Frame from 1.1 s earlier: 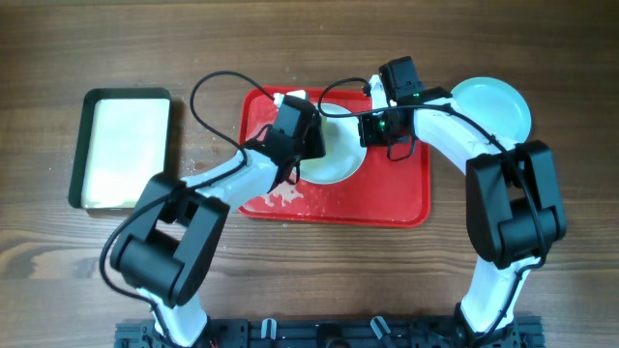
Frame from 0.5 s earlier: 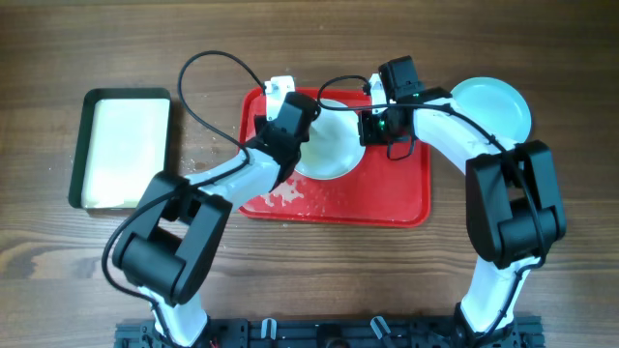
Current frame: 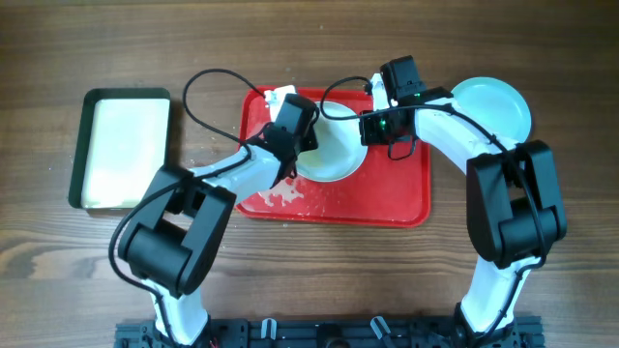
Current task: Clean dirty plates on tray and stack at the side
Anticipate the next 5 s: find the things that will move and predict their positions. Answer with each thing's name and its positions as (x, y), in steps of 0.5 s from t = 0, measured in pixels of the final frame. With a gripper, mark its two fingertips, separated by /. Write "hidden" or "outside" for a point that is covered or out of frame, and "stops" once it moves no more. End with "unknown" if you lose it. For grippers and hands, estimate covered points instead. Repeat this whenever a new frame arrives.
white plate: (327, 142) (325, 136) (326, 113) (328, 102) (327, 104) (370, 103) (453, 84) (482, 111) (487, 116) stops
green and yellow sponge: hidden (229, 77) hidden (124, 150) stops
robot's left gripper: (297, 125)/(297, 125) (224, 83)/(224, 82) (118, 146)/(118, 146) (84, 138)/(111, 96) stops
robot's right gripper: (365, 135)/(365, 135) (365, 126)/(365, 126) (369, 100)/(370, 100) (357, 90)/(358, 89) (330, 60)/(330, 59) (375, 39)/(375, 39) (552, 92)/(552, 93) (507, 122)/(531, 142) (423, 129)/(465, 155) (433, 118)/(475, 136) (432, 170)/(471, 170)

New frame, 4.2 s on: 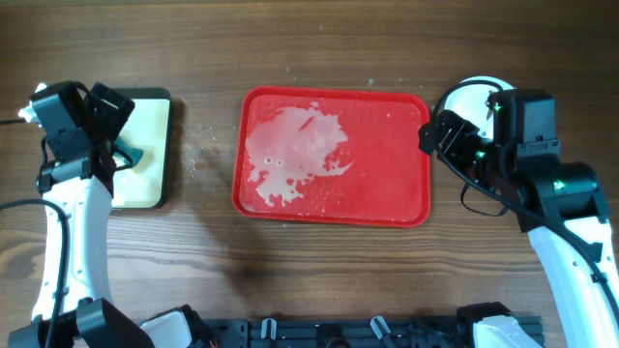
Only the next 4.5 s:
robot's left gripper: (85, 135)/(113, 94) (86, 135)/(113, 94) (86, 136)/(113, 95) (86, 136)/(113, 95) (86, 136)/(113, 95) (105, 183)/(137, 144) (150, 195)/(188, 176) (153, 194)/(195, 181) (163, 182)/(216, 184) (162, 182)/(215, 184)
robot's right gripper: (422, 129)/(464, 156) (426, 152)/(466, 156) (435, 176)/(476, 177) (433, 180)/(485, 173) stops

